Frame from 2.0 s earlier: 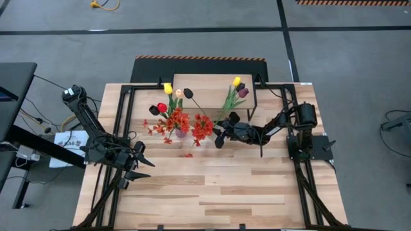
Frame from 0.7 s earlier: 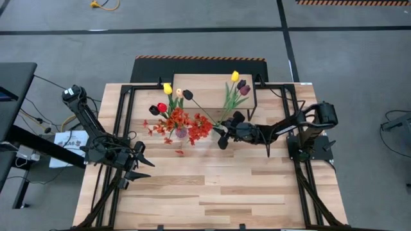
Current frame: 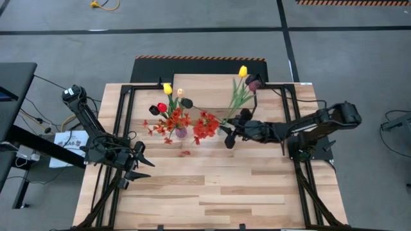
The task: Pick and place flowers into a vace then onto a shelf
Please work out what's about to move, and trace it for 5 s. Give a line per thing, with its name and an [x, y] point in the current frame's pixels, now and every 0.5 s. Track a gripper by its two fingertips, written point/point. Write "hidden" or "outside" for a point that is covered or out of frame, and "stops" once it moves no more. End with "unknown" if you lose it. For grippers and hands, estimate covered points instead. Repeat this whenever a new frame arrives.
clear glass vase: [221, 129] [227, 126] [228, 123] [229, 121] [228, 121] [224, 121] [222, 120] [221, 118] [221, 125] [215, 126] [218, 117]
robot's right gripper: [219, 125]/[222, 120] [224, 122]/[227, 117] [227, 118]/[230, 113] [228, 114]/[231, 110] [226, 114]/[229, 110] [219, 119]/[222, 114] [220, 114]/[223, 109] [219, 110]/[223, 106] [218, 120]/[221, 115] [213, 121]/[216, 116] [215, 111]/[219, 106]

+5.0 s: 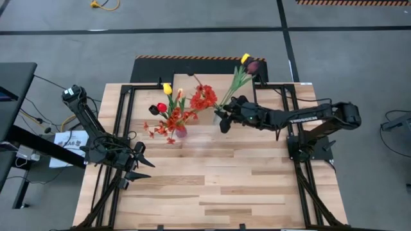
clear glass vase: [218, 117] [219, 115] [221, 112] [222, 110] [219, 110] [216, 110] [215, 105] stops
robot's left gripper: [155, 167]/[151, 176] [155, 167]/[151, 176] [155, 168]/[151, 176] [155, 168]/[151, 176] [155, 168]/[151, 176] [155, 168]/[151, 176] [155, 168]/[151, 176] [155, 168]/[151, 177] [155, 168]/[152, 177] [161, 144]/[162, 151] [169, 136]/[172, 142]
robot's right gripper: [215, 111]/[219, 106] [218, 108]/[221, 103] [221, 105]/[224, 100] [219, 106]/[222, 102] [213, 108]/[216, 103] [213, 104]/[217, 99] [212, 98]/[215, 93] stops

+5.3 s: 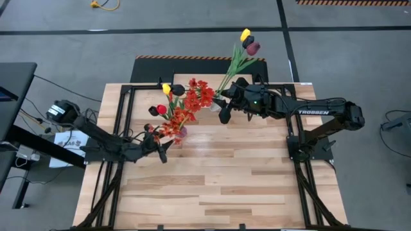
clear glass vase: [216, 104] [216, 104] [216, 104] [216, 104] [216, 104] [216, 104] [218, 97] [224, 89] [232, 84] [238, 84] [238, 84]
robot's left gripper: [172, 132]/[175, 138] [173, 127]/[177, 134] [174, 125]/[178, 131] [175, 123]/[180, 129] [176, 123]/[179, 126] stops
robot's right gripper: [212, 98]/[215, 93] [212, 98]/[215, 93] [212, 98]/[215, 93] [212, 98]/[215, 93] [212, 98]/[215, 93] [212, 98]/[215, 93] [212, 94]/[216, 88] [218, 81]/[222, 75] [229, 78]/[233, 73] [237, 77]/[240, 73] [236, 78]/[240, 74]

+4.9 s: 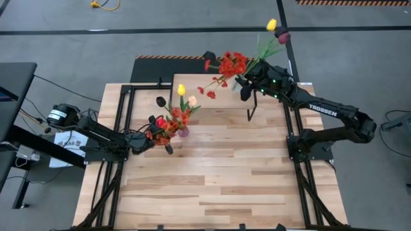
clear glass vase: [238, 84] [238, 84] [239, 86] [240, 88] [241, 89] stops
robot's left gripper: [178, 126]/[179, 127] [177, 124]/[180, 129] [177, 125]/[180, 130] [178, 125]/[181, 131] [177, 127]/[181, 134] [171, 131]/[174, 139] [164, 138]/[165, 146] stops
robot's right gripper: [236, 78]/[239, 74] [236, 78]/[240, 74] [239, 76]/[243, 72] [239, 83]/[242, 79] [238, 83]/[242, 80] [238, 83]/[242, 80] [238, 85]/[242, 81] [238, 86]/[242, 81] [237, 87]/[243, 80] [239, 89]/[245, 82] [241, 91]/[247, 83]

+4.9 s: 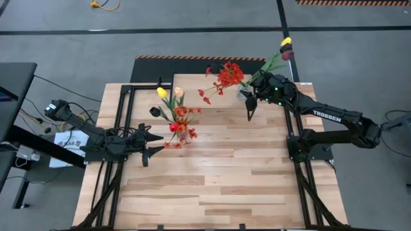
robot's left gripper: [163, 138]/[165, 146] [164, 138]/[165, 146] [164, 138]/[165, 146] [164, 138]/[165, 147] [163, 140]/[164, 148] [162, 137]/[164, 145] [162, 134]/[165, 141] [165, 130]/[168, 137] [169, 130]/[172, 138] [171, 127]/[174, 135] [172, 126]/[174, 133]
robot's right gripper: [240, 91]/[246, 83] [242, 92]/[247, 85] [246, 93]/[252, 85] [252, 94]/[258, 87] [251, 103]/[255, 97] [248, 120]/[250, 117] [248, 132]/[250, 129] [250, 142]/[250, 142] stops

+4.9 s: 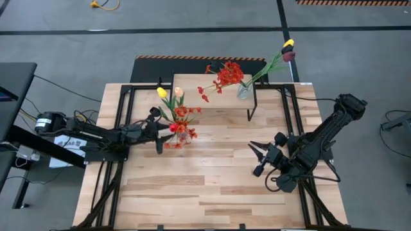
purple glass vase: [182, 134] [182, 134] [182, 134] [182, 134] [182, 134] [182, 134] [182, 133] [183, 133] [182, 131] [180, 125] [177, 108]
robot's left gripper: [172, 127]/[174, 134] [172, 126]/[174, 134] [176, 124]/[178, 133] [179, 121]/[182, 130] [181, 121]/[183, 130] [181, 124]/[183, 129] [181, 124]/[183, 129] [183, 125]/[184, 131] [182, 123]/[183, 129] [174, 117]/[176, 123] [172, 101]/[175, 108]

